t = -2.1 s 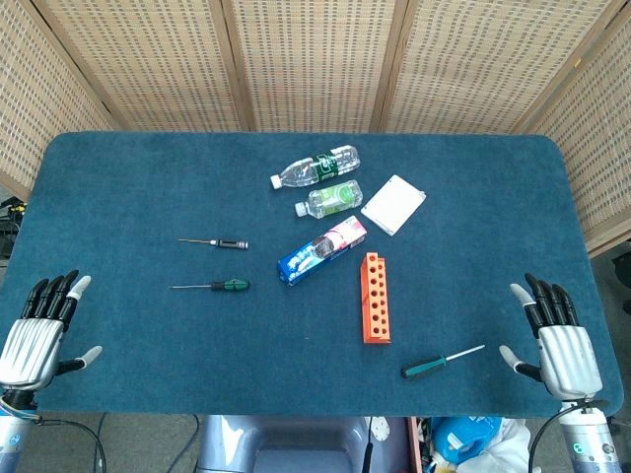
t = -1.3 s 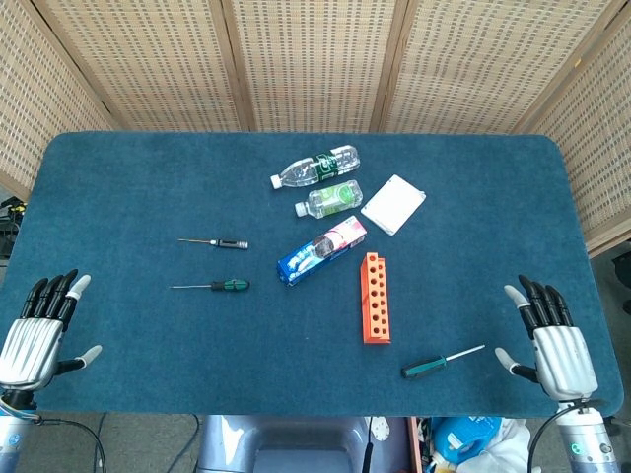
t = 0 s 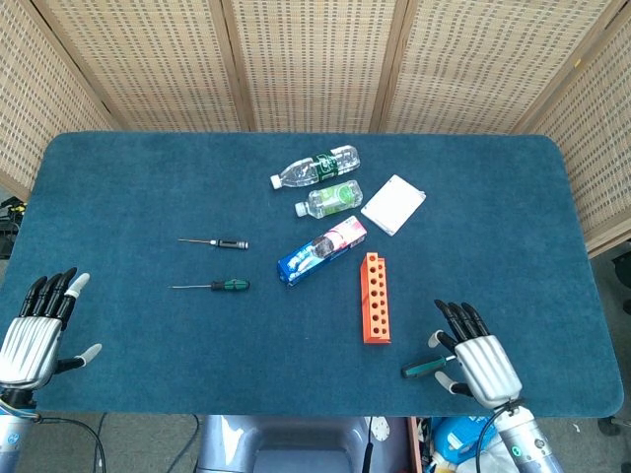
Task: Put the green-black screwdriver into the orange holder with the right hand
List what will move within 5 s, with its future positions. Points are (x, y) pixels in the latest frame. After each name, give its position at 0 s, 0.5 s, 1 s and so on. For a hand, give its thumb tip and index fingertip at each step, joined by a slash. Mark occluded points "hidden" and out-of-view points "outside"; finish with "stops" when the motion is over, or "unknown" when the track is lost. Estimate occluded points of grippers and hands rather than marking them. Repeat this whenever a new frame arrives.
green-black screwdriver: (438, 363) (438, 363) (438, 363) (438, 363) (438, 363) (438, 363) (438, 363) (437, 362) (439, 350) (449, 325) (453, 302)
right robot hand: (437, 374)/(431, 344) (418, 371)/(412, 343) (416, 374)/(411, 346) (418, 379)/(413, 352) (417, 381)/(412, 356) (415, 382)/(411, 357) (414, 382)/(411, 360) (413, 379)/(412, 358) (418, 365)/(419, 344) (434, 338)/(438, 317) (445, 312)/(452, 291)

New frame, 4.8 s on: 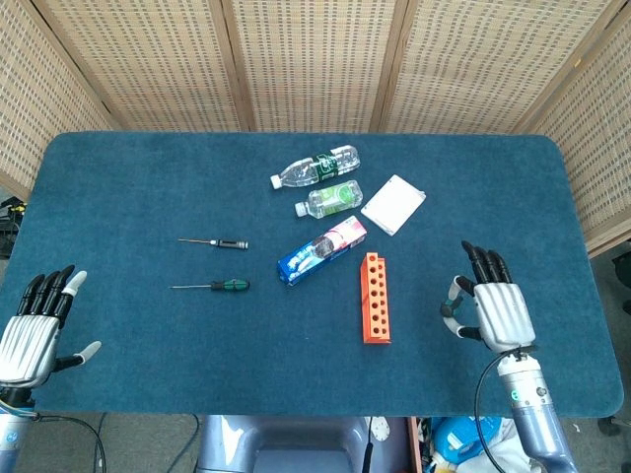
green-black screwdriver: (456, 307) (450, 293) (439, 290) (426, 277) (407, 272) (394, 276) (386, 278) (380, 277) (380, 275) stops
right robot hand: (446, 319)/(451, 298) (444, 301)/(454, 281) (436, 297)/(449, 277) (423, 285)/(436, 263) (405, 280)/(418, 258) (391, 285)/(403, 263) (383, 286)/(395, 264) (377, 284)/(388, 263) (377, 281)/(388, 260) (379, 280)/(390, 259) (381, 278)/(392, 257)

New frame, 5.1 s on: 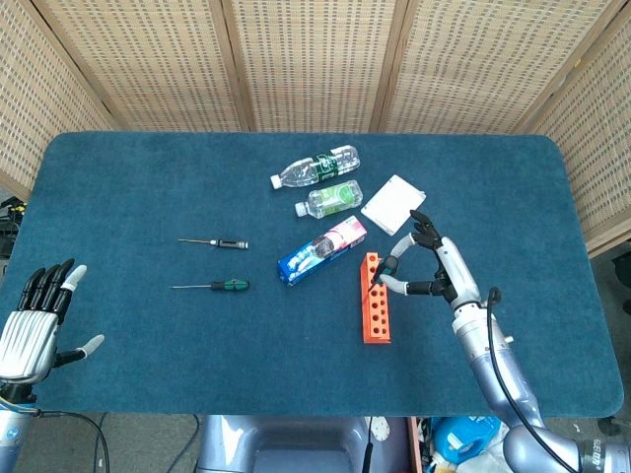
green-black screwdriver: (384, 270) (393, 268) (392, 270) (388, 273) (386, 273) (386, 272) (386, 273) (384, 275) (381, 279) (377, 287) (373, 295)
right robot hand: (382, 277)/(392, 256) (390, 275)/(401, 254) (388, 277)/(399, 256) (385, 280)/(396, 259) (384, 278)/(395, 258) (384, 278)/(394, 257) (383, 279)/(394, 258) (381, 281)/(392, 260) (378, 285)/(388, 265) (375, 292)/(384, 271) (370, 300)/(380, 280)

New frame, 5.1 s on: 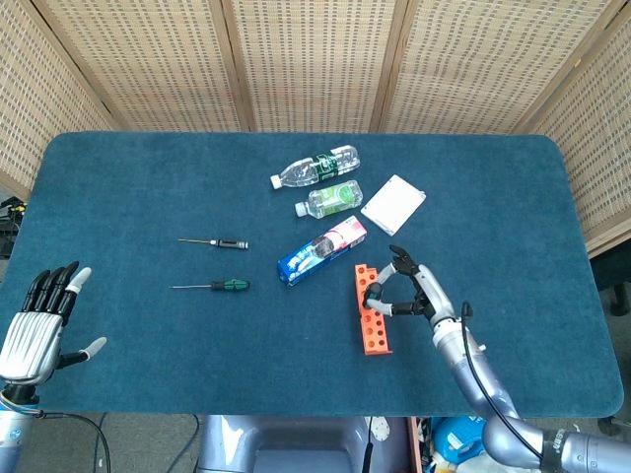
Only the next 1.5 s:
right robot hand: (369, 302)/(379, 282) (369, 305)/(375, 282) (379, 302)/(383, 264) (428, 306)/(434, 259)

